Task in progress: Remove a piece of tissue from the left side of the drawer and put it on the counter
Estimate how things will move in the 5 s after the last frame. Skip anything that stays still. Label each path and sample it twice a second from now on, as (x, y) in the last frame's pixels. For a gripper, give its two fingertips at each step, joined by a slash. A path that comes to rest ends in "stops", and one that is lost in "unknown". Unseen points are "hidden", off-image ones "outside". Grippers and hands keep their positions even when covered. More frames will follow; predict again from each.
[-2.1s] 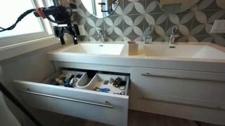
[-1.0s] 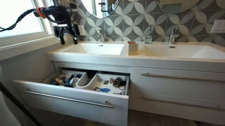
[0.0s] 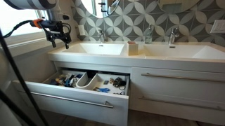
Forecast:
gripper: (68, 48)/(56, 47) (68, 48)/(56, 47) (67, 58)/(55, 56) (69, 70)/(58, 70) (75, 74)/(64, 75) (76, 75)/(64, 75) (78, 75)/(67, 76) (75, 78)/(69, 78) (74, 79)/(70, 79) (72, 79)/(71, 79) (72, 80)/(71, 80)

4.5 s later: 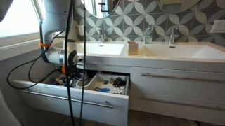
white tissue: (70, 82) (70, 82) (70, 82) (70, 82) (71, 82) (71, 83) (71, 82) (69, 79) (68, 75) (72, 68) (80, 62)
gripper: (72, 79)/(71, 79) (72, 80)/(71, 80) (73, 82)/(71, 82) (74, 82)/(72, 82) (75, 81)/(72, 80) (72, 81)/(72, 81) (72, 79)/(72, 79) (69, 74)/(69, 74) (66, 70)/(65, 70) (68, 60)/(68, 60) (73, 50)/(73, 50)

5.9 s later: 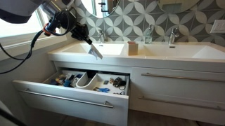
white tissue: (95, 52) (106, 45) (111, 43) (120, 41) (120, 43) (120, 47) (122, 49) (123, 50) (123, 52) (123, 53) (123, 54)
gripper: (91, 43)/(91, 43) (101, 36)/(101, 36) (109, 34)/(109, 34) (117, 33)/(117, 33) (118, 37)/(118, 37) (118, 40)/(118, 40) (120, 40)/(120, 40) (122, 42)/(122, 42) (125, 47)/(125, 47) (128, 53)/(128, 53) (130, 54)/(130, 54)

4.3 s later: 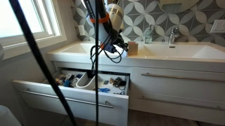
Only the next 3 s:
gripper: (127, 50)/(127, 50) (129, 54)/(129, 54) (131, 55)/(128, 54) (132, 51)/(125, 49) (128, 49)/(120, 46) (113, 55)/(104, 53) (107, 55)/(97, 53)

